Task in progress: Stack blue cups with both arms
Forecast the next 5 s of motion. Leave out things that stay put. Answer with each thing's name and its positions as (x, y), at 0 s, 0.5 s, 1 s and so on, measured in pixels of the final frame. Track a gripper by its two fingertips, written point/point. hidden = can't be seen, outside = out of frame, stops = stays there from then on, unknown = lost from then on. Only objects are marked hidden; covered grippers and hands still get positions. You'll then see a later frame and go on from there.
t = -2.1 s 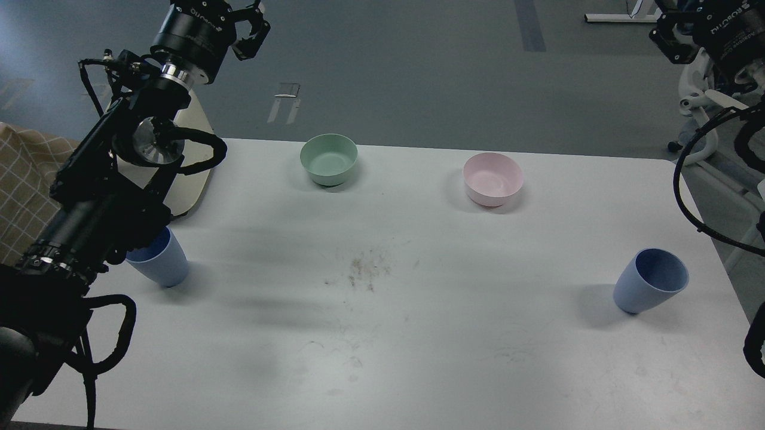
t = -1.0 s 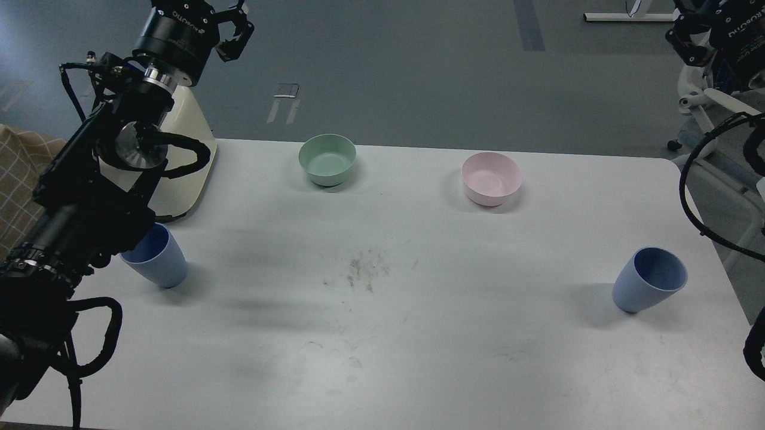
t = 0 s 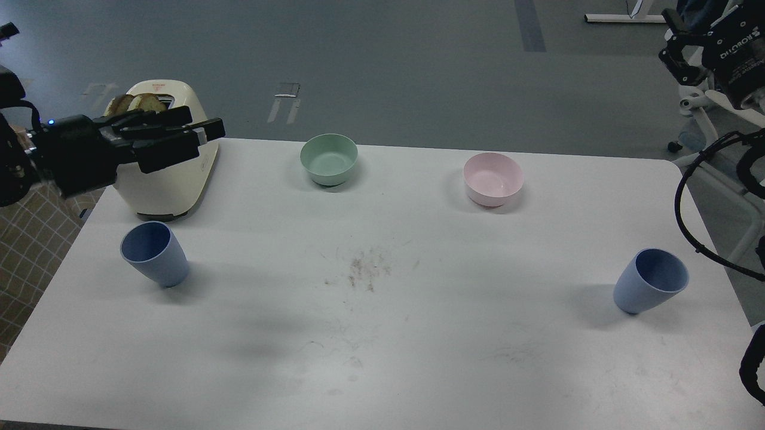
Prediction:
blue cup: (157, 254) (157, 254) (158, 254) (156, 253) (175, 228) (279, 170) (379, 216) (384, 247) (380, 251) stops
robot's left gripper: (222, 129)/(191, 117) (159, 202)/(123, 188) (151, 227)/(128, 219) (134, 242)/(134, 242) (143, 202)/(143, 202) (274, 144)/(274, 144) (379, 198)/(379, 198) (380, 228)/(379, 227) (388, 240)/(376, 213) (427, 134)/(394, 126) outside
robot's right gripper: outside/(672, 3) outside/(678, 5) outside/(679, 3) outside/(680, 4) outside/(688, 11) outside/(710, 16) outside/(731, 27) outside/(737, 47) outside/(736, 52) outside/(758, 36) outside/(758, 17)

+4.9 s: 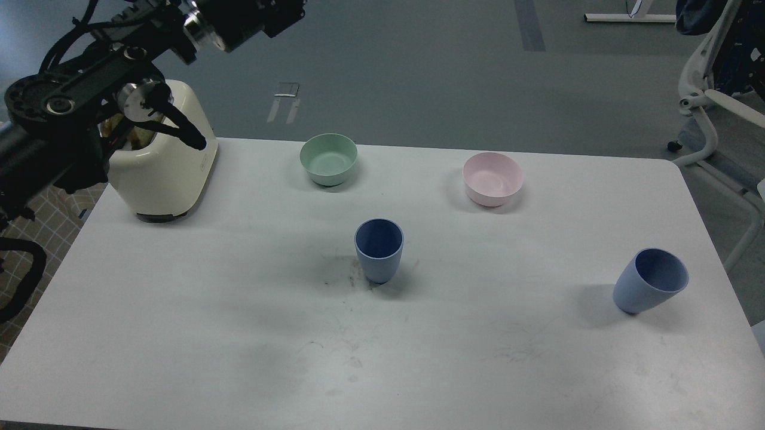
blue cup: (649, 281) (649, 281) (649, 281) (648, 281) (647, 281) (641, 270) (634, 167) (444, 147) (398, 181) (396, 198) (394, 210)
robot's right gripper: outside/(757, 20) (723, 26)/(748, 60) (662, 193)/(713, 194) (661, 249)/(702, 250) (651, 260)/(676, 261) (661, 262)/(661, 262) (657, 155)/(657, 155) (454, 128)/(454, 128) (406, 165)/(406, 165) (409, 182)/(409, 182) (407, 197)/(407, 197)

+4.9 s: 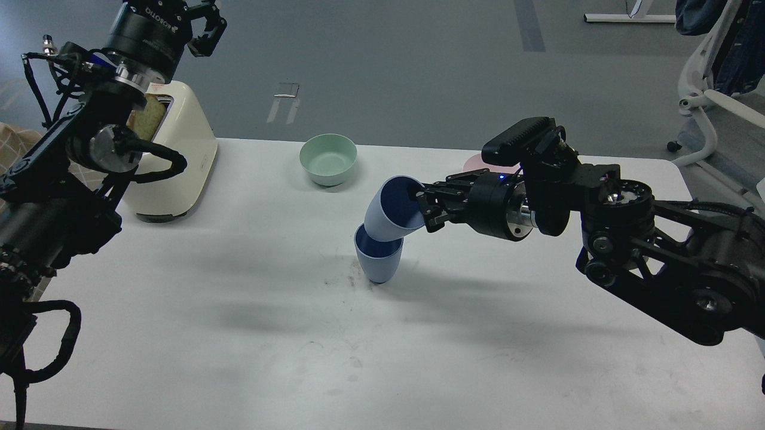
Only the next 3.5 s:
blue cup: (396, 209) (389, 216) (382, 222) (373, 226) (379, 232) stops
robot's right gripper: (409, 194)/(409, 194) (405, 203)/(405, 203) (402, 208)/(408, 205) (397, 214)/(418, 203) (405, 97)/(449, 99) outside outside unknown

